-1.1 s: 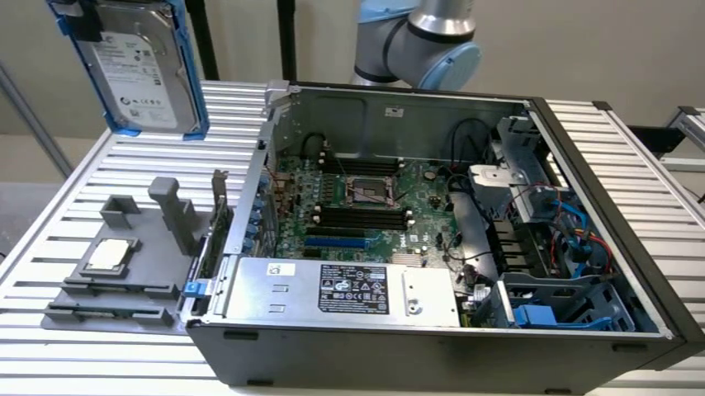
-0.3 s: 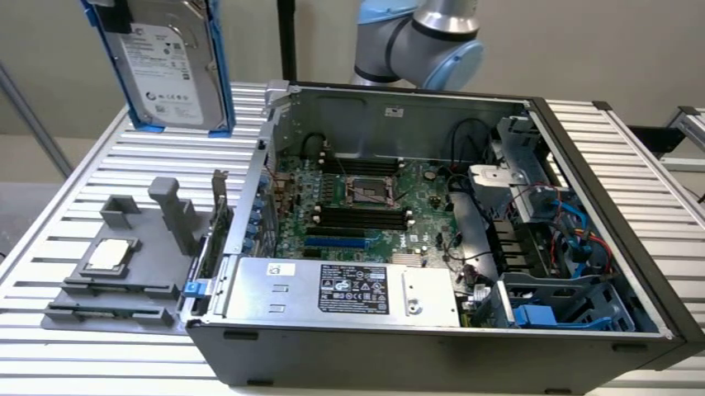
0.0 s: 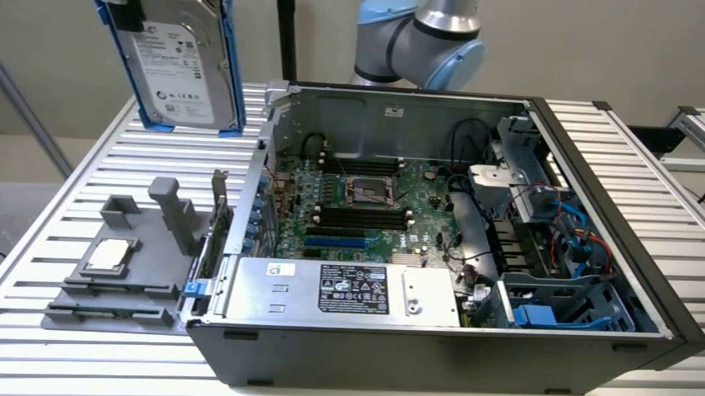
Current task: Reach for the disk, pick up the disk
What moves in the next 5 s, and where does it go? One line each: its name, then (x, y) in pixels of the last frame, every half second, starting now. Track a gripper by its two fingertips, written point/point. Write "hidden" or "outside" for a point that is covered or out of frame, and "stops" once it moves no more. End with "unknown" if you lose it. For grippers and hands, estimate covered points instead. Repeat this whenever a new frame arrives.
hard drive in blue caddy: (178, 63) (198, 64) (217, 68) (235, 74) (256, 79) (278, 84) (300, 89) (322, 94) (344, 99) (367, 103) (390, 108)
black robot gripper: (130, 31)/(138, 23) (152, 32)/(158, 25) (172, 36)/(177, 29) (192, 42)/(196, 34) (214, 47)/(218, 39) (237, 53)/(239, 44) (259, 58)/(261, 49) (282, 64)/(283, 55) (305, 69)/(306, 61) (330, 74)/(330, 65) (354, 79)/(353, 70)

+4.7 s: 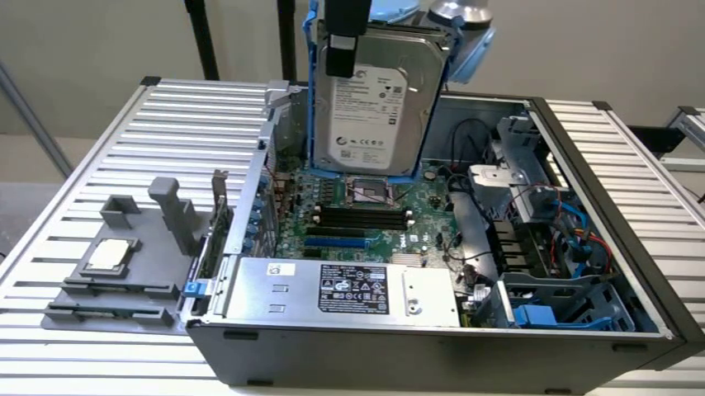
hard drive in blue caddy: (376, 105) (399, 110) (424, 116) (448, 122) (472, 129) (497, 137) (522, 144) (548, 152) (573, 160) (598, 170) (622, 179)
black robot gripper: (339, 76)/(339, 67) (364, 81)/(363, 73) (388, 87)/(386, 78) (413, 93)/(410, 84) (437, 100)/(434, 91) (463, 108)/(459, 99) (490, 117)/(485, 107) (517, 125)/(511, 116) (545, 136)/(539, 125) (573, 145)/(566, 134) (600, 155)/(593, 144)

